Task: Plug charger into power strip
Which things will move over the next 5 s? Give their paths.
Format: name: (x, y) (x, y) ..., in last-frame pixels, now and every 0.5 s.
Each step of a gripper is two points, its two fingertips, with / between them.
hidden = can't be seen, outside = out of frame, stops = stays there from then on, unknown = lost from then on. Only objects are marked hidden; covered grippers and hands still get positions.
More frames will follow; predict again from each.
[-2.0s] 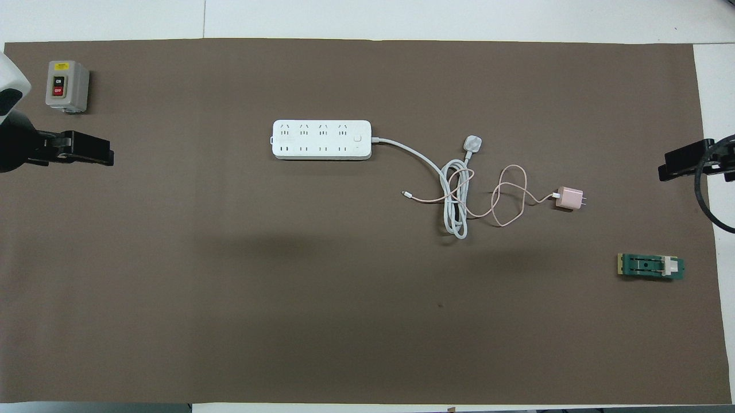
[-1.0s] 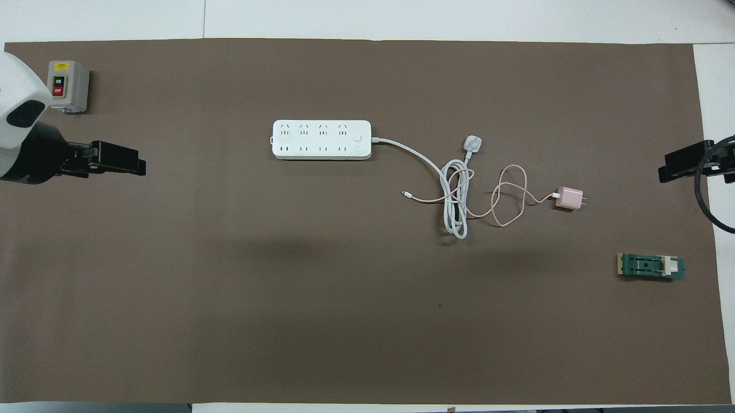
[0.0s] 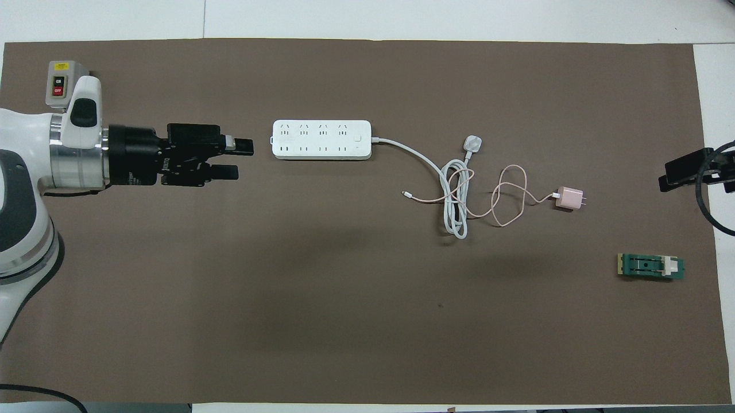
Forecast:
robot's left gripper: (249, 147)/(235, 171) (302, 147)/(292, 166) (326, 146)/(325, 162) (341, 150)/(340, 166) (344, 147)/(345, 165) stops
robot's right gripper: (726, 185)/(665, 184) (702, 199)/(644, 176) (652, 206)/(615, 163) (617, 210)/(603, 164) (606, 218)/(603, 173) (596, 213)/(596, 172) (582, 210)/(583, 170) (575, 216)/(576, 177) (573, 221)/(574, 182) (570, 221)/(571, 188) (566, 201)/(567, 182)

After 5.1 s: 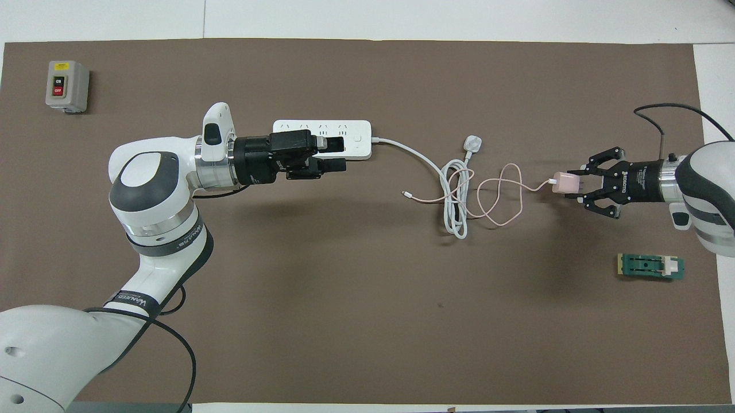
pink charger: (566, 182) (528, 142) (455, 138) (407, 144) (382, 140) (363, 147) (346, 160) stops
robot's right gripper: (565, 194)/(567, 174) (527, 156)/(530, 133) (457, 152)/(459, 127) (409, 159)/(412, 135) (384, 155)/(387, 129) (367, 158)/(370, 132) (346, 176)/(348, 150) stops

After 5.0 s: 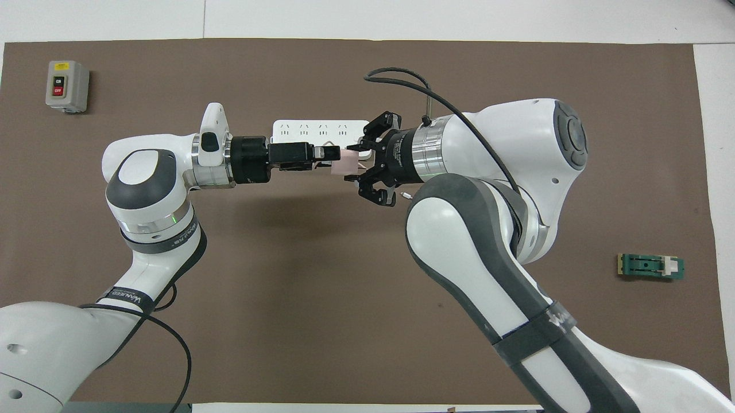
pink charger: (345, 162) (346, 161) (346, 161) (347, 161) (347, 161) (335, 143) (312, 117) (255, 126) (198, 145) (151, 156) (131, 161)
robot's left gripper: (338, 151)/(337, 158) (333, 149)/(332, 156) (335, 150)/(334, 156) (342, 151)/(341, 153) (342, 151)/(341, 153) (334, 139)/(332, 141) (305, 102)/(302, 108) (255, 110)/(249, 117) (189, 140)/(179, 148) (156, 148)/(142, 155) (128, 143)/(113, 152)
robot's right gripper: (349, 176)/(351, 150) (350, 175)/(352, 150) (350, 175)/(352, 150) (351, 175)/(353, 150) (352, 180)/(355, 144) (372, 177)/(376, 125) (459, 165)/(443, 116) (578, 188)/(532, 158) (626, 200)/(567, 186) (659, 188)/(599, 179) (685, 187)/(622, 177)

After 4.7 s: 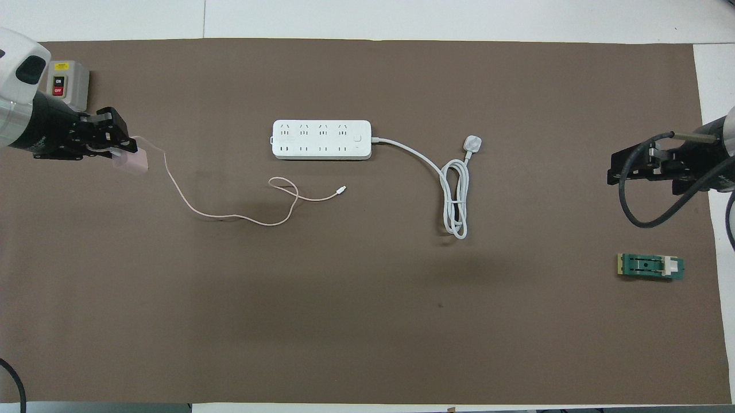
pink charger: (131, 161) (131, 161) (131, 162) (141, 161) (189, 159) (235, 141) (260, 130) (274, 134) (278, 136) stops
robot's left gripper: (131, 146)/(115, 152) (134, 145)/(118, 154) (128, 147)/(113, 157) (125, 147)/(113, 162) (192, 153)/(187, 170) (226, 134)/(225, 149) (254, 121)/(253, 135) (268, 128)/(267, 142) (270, 127)/(269, 141) stops
robot's right gripper: (673, 187)/(612, 178) (701, 185)/(639, 177) (729, 177)/(667, 175) (730, 179)/(668, 174) (723, 183)/(661, 180) stops

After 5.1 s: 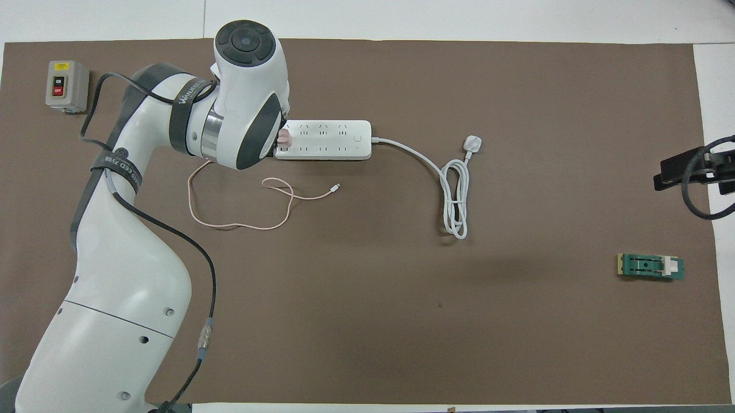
robot's left gripper: (273, 130)/(273, 143) (272, 132)/(271, 146) (272, 133)/(271, 147) (275, 133)/(274, 147) (274, 135)/(273, 149) (274, 135)/(273, 149) (274, 138)/(273, 151) (274, 138)/(273, 151) (276, 138)/(274, 152) (276, 130)/(270, 156) (260, 103)/(253, 148)

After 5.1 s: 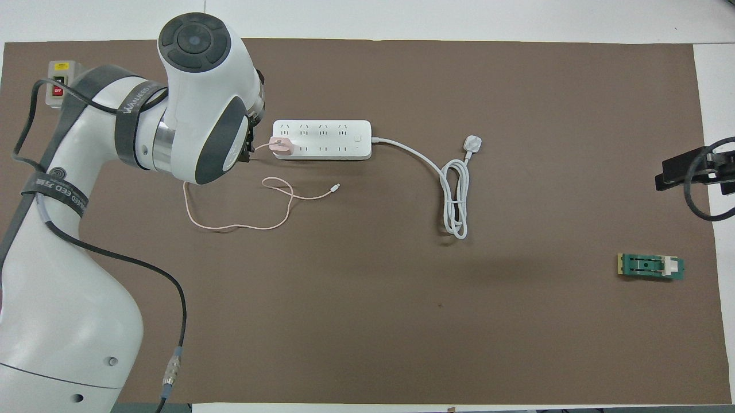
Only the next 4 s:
robot's left gripper: (257, 103)/(250, 148) (227, 102)/(207, 146) (184, 107)/(148, 146) (126, 117)/(78, 150) (46, 154)/outside (52, 189)/outside (97, 180)/(33, 193) (101, 185)/(38, 187) (105, 186)/(43, 187)

